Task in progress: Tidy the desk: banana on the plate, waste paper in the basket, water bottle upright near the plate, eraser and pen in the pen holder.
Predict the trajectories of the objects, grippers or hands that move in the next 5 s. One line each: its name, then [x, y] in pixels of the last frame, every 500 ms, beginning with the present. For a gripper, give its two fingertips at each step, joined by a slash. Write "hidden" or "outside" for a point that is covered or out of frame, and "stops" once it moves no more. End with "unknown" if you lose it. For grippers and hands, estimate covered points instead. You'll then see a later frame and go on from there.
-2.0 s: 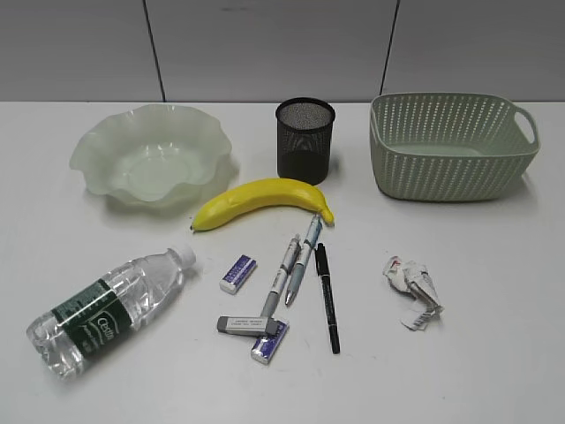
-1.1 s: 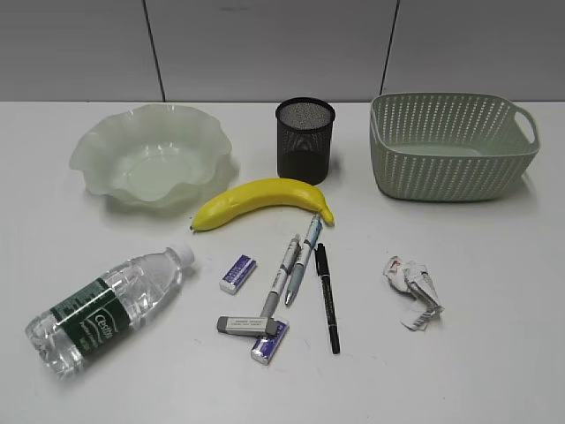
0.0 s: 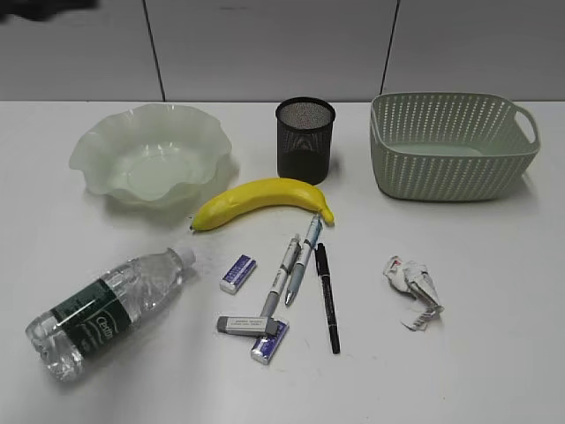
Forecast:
yellow banana: [260, 199] [260, 199] [260, 199] [261, 198] [259, 178] [216, 84] [146, 110] [152, 131] [159, 152] [161, 157] [161, 157]
robot's left gripper: outside [231, 121]/[258, 143] [244, 166]/[265, 191] [255, 193]/[266, 207] [259, 177]/[271, 191] [196, 76]/[212, 89] [133, 121]/[150, 128] [119, 93]/[152, 104] outside outside outside

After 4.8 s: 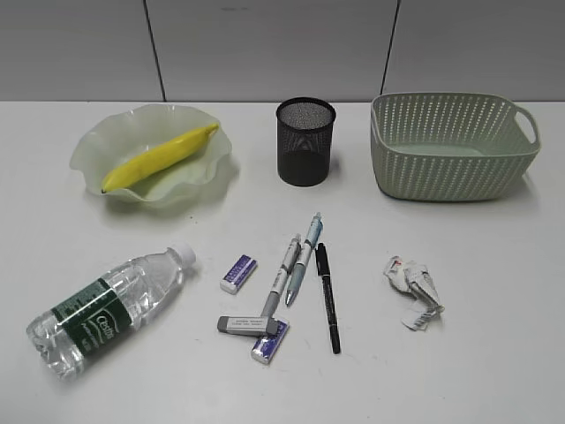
crumpled waste paper: [414, 291] [414, 291] [414, 291] [417, 294] hidden hidden [411, 161] stops
water bottle with green label: [109, 308] [109, 308] [109, 308] [109, 308] [109, 308] [109, 308] [109, 308] [109, 308] [109, 308] [109, 308] [110, 292]
robot's left gripper: outside outside outside outside outside outside outside outside outside [75, 240]/[108, 266] [136, 288]/[160, 315]
robot's right gripper: outside outside [461, 231]/[507, 209] [400, 305]/[444, 287] [409, 224]/[415, 222] [466, 99]/[476, 97] [473, 85]/[523, 80] outside outside stops

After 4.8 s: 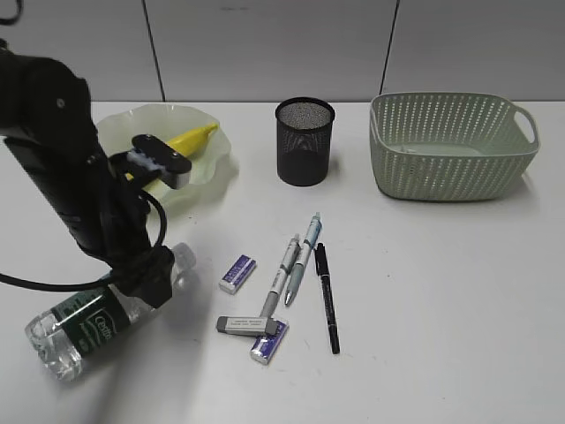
water bottle with green label: [109, 308] [110, 268] [114, 237] [123, 240] stops
black marker pen: [328, 297] [328, 297] [328, 297] [328, 297] [328, 297] [328, 297] [328, 297] [328, 297] [328, 297] [328, 297] [320, 219]
robot's left gripper: [125, 264]/[158, 298] [136, 263]/[161, 289] [102, 217]/[140, 237] [116, 209]/[154, 223] [101, 175]/[157, 188] outside/[2, 107] outside stops
robot's right gripper: outside outside outside outside outside outside outside [508, 301]/[535, 285] [336, 275]/[366, 266] [308, 285]/[338, 277] [331, 291]/[338, 288]

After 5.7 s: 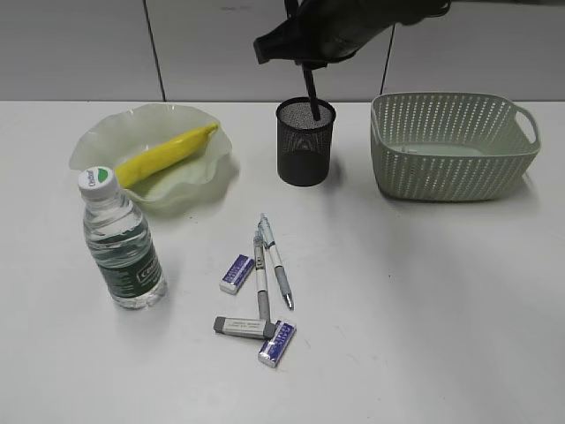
black marker pen: [303, 55] [302, 96] [297, 126] [293, 128] stops
light blue and white pen: [276, 261] [276, 261] [276, 261] [276, 261] [276, 261] [276, 261] [276, 261] [276, 261] [284, 231] [303, 158] [322, 85]
robot's left gripper: outside outside outside outside outside outside [237, 196]/[270, 198] [279, 248]/[317, 244] [273, 273]/[305, 271] [315, 226]/[322, 225] [329, 74]/[336, 75]
robot's right gripper: [303, 59]/[310, 57] [316, 81]/[322, 79] [331, 73]/[375, 64] [488, 128]/[519, 118] outside outside stops

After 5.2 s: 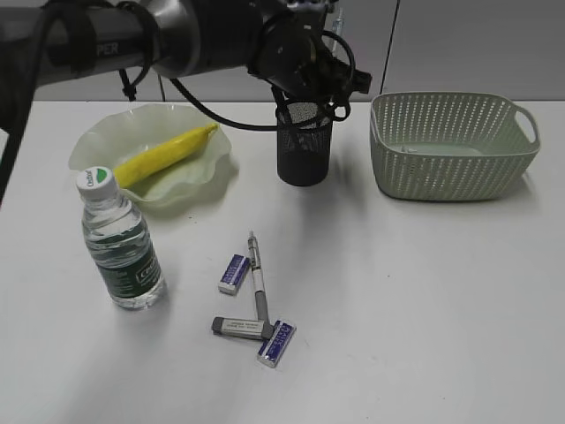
light blue and white pen: [329, 56] hidden hidden hidden hidden [305, 125] [305, 125] [305, 125] hidden hidden hidden
grey and white pen: [259, 281] [259, 281] [259, 281] [259, 281] [259, 281] [259, 281] [259, 281] [259, 281] [259, 281] [260, 281] [270, 202]
robot's left gripper: [321, 90]/[327, 91] [307, 99]/[313, 100] [294, 93]/[327, 98] [287, 9]/[330, 12] outside outside outside stops
robot's right gripper: outside outside outside outside outside outside outside [433, 160]/[457, 146] [274, 214]/[299, 202] [247, 286]/[274, 275] [254, 294]/[264, 291]

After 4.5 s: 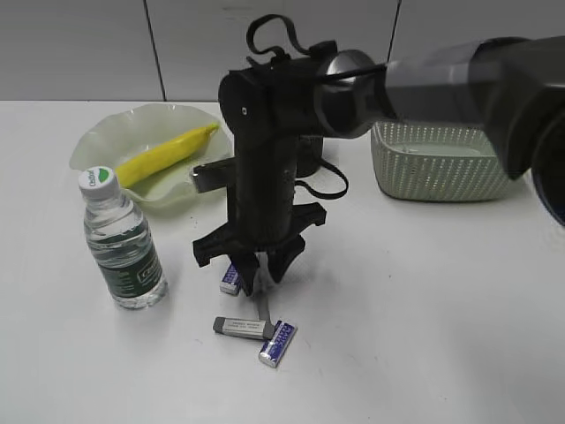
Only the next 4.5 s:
grey and white pen: [260, 281] [270, 199] [280, 116] [288, 52] [291, 63] [293, 91] [295, 122] stops
blue and white eraser: [234, 276] [229, 276] [224, 276] stops
blue and white eraser: [277, 343] [284, 344] [290, 345] [296, 346] stops
robot's right gripper: [246, 287]/[273, 277] [255, 294]/[263, 290] [265, 171]/[274, 168] [292, 59]/[300, 57] [297, 68]/[305, 67] [268, 80]/[300, 76] [279, 20]/[326, 15] [485, 129]/[545, 105] outside outside

